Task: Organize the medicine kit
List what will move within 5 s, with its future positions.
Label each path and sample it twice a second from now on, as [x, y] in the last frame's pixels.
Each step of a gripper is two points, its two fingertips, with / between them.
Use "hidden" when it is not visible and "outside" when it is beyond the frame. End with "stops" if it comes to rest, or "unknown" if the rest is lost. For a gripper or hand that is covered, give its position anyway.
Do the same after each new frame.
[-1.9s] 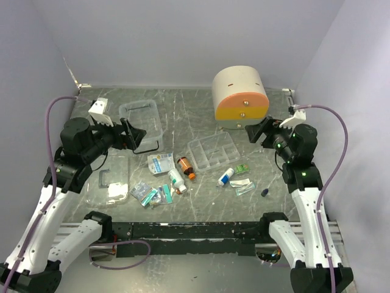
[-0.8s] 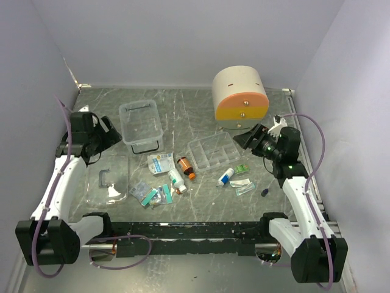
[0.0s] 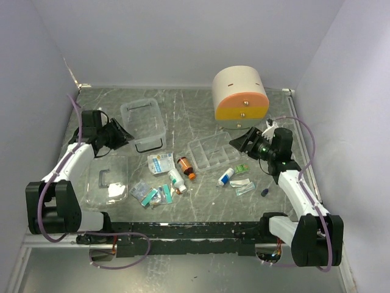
clear plastic medicine box: [144, 124] [159, 125] [165, 126] [165, 126] [164, 125] [160, 124] [151, 126] [142, 127] stops
robot's left gripper: [128, 142]/[133, 138] [144, 141]/[145, 139] [147, 143]/[151, 137] [139, 120]/[151, 115] [154, 114]/[159, 114] [140, 118]/[146, 117] [138, 125]/[143, 123] [140, 133]/[146, 131] [134, 127]/[144, 124] [123, 115]/[136, 113] [125, 114]/[142, 114]
robot's right gripper: [230, 142]/[240, 147] [230, 142]/[239, 147] [221, 148]/[231, 152] [211, 151]/[222, 154] [181, 158]/[190, 158] [155, 156]/[162, 155] [154, 144]/[162, 144] [164, 144]/[173, 143] [177, 166]/[186, 162] [174, 187]/[183, 181] [176, 186]/[183, 180]

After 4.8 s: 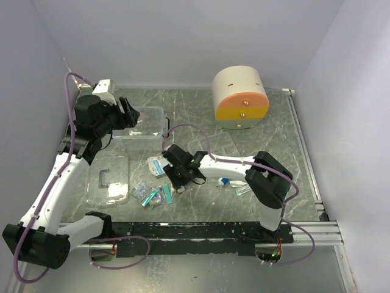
white bottle with green label: [176, 181] [175, 176] [174, 170] [179, 169] [184, 167] [184, 168] [183, 169] [183, 168] hidden hidden hidden
robot's left gripper: [124, 114]/[139, 113] [140, 119]/[154, 126] [160, 133]/[167, 151] [177, 156]/[178, 176] [178, 157]/[178, 177] [183, 161]/[182, 178] [183, 160]/[182, 178] [181, 164]/[180, 174] [173, 157]/[176, 167] [149, 121]/[159, 124] [131, 122]/[140, 122]
robot's right gripper: [175, 186]/[183, 181] [172, 180]/[178, 174] [176, 177]/[179, 177] [183, 169]/[186, 172] [184, 171]/[186, 174] [183, 172]/[185, 175] [183, 172]/[185, 176] [182, 170]/[185, 176] [195, 144]/[200, 150] [205, 130]/[214, 132] [207, 138]/[216, 140]

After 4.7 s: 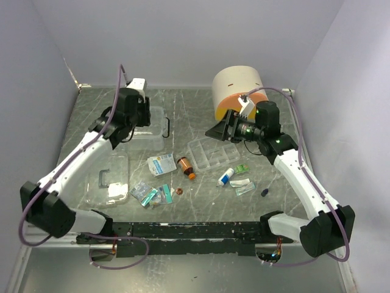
robot's left gripper: [140, 114]/[149, 115] [125, 126]/[134, 127] [124, 130]/[132, 131] [121, 137]/[130, 138] [119, 139]/[129, 140] [118, 139]/[129, 140] [117, 136]/[124, 137] [122, 117]/[133, 118] [124, 115]/[144, 119] [125, 117]/[145, 123] [128, 117]/[148, 123]
robot's right gripper: [206, 133]/[216, 135] [206, 141]/[215, 143] [204, 146]/[212, 148] [204, 145]/[212, 148] [207, 146]/[215, 148] [207, 146]/[215, 148] [207, 147]/[215, 149] [204, 149]/[214, 150] [189, 173]/[199, 169] [185, 177]/[195, 173] [187, 177]/[193, 175]

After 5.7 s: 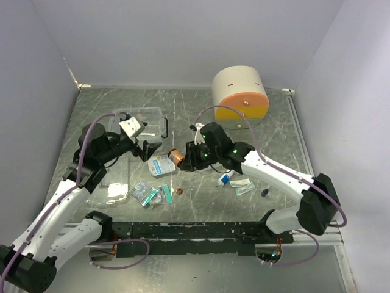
brown bottle with orange cap: [179, 160] [183, 162] [185, 167] [185, 169] [185, 169] hidden hidden hidden [138, 138] [134, 139] [133, 140]
robot's left gripper: [148, 124]/[161, 143] [179, 152]/[183, 175] [182, 160]/[180, 182] [182, 166]/[181, 176] [181, 165]/[181, 176] [161, 141]/[167, 150] [140, 121]/[150, 122] [135, 130]/[145, 130] [135, 138]/[144, 138] [131, 139]/[140, 139] [129, 141]/[138, 141]
robot's right gripper: [182, 168]/[187, 166] [186, 170]/[190, 169] [187, 175]/[191, 173] [186, 176]/[190, 175] [188, 166]/[195, 164] [203, 147]/[212, 146] [204, 145]/[213, 145] [204, 147]/[213, 147] stops

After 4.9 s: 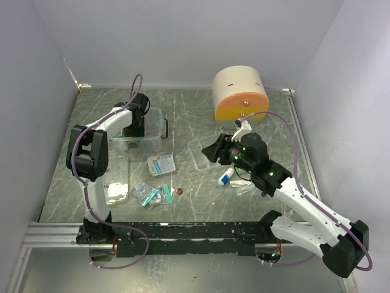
white and blue gauze packet: [161, 165] [161, 165] [161, 165] [161, 165] [161, 165] [161, 165] [161, 165] [161, 165] [163, 163] [165, 161] [167, 159]
robot's left gripper: [129, 141]/[138, 141] [129, 143]/[138, 143] [127, 142]/[141, 143] [126, 141]/[137, 142] [123, 135]/[134, 136] [108, 110]/[127, 109] [97, 114]/[119, 109] [96, 118]/[116, 113] [91, 119]/[111, 112] [91, 119]/[112, 113] [98, 118]/[118, 113]
robot's right gripper: [203, 150]/[212, 150] [203, 150]/[212, 150] [203, 150]/[212, 150] [203, 150]/[212, 150] [202, 150]/[211, 150] [193, 160]/[202, 158] [174, 173]/[182, 161] [163, 178]/[164, 169] [162, 175]/[162, 166] [161, 172]/[161, 171] [165, 160]/[165, 159]

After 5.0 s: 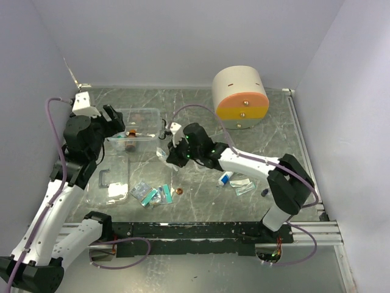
white and blue gauze packet: [168, 159] [175, 164] [174, 135] [171, 130] [168, 125] [168, 128] [167, 123] [161, 117] [141, 120] [141, 125] [148, 130]
robot's left gripper: [101, 117]/[120, 113] [131, 122]/[147, 124] [150, 119]/[157, 124] [153, 117]/[154, 128] [167, 129]/[167, 134] [162, 130]/[162, 135] [163, 124]/[163, 125] [160, 119]/[161, 119] [141, 120]/[141, 120] [142, 125]/[143, 125] [149, 130]/[150, 130]
robot's right gripper: [166, 161]/[167, 161] [175, 164]/[176, 164] [178, 137]/[179, 137] [180, 122]/[180, 122] [179, 127]/[179, 126] [181, 129]/[181, 128] [186, 128]/[186, 120] [194, 124]/[201, 120] [195, 127]/[203, 123] [194, 134]/[201, 130] [195, 136]/[202, 133]

